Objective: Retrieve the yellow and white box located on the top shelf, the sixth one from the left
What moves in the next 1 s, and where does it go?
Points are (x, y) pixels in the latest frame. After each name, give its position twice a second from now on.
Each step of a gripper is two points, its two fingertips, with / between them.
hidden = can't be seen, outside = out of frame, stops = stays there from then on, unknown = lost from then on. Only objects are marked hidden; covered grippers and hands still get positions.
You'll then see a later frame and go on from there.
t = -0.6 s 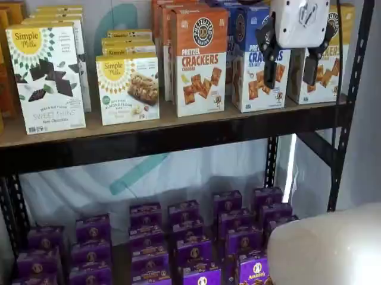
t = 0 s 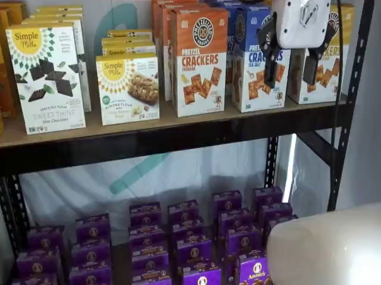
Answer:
white gripper with black fingers: (270, 87)/(309, 84) (285, 73)/(320, 72) (301, 58)/(333, 58)

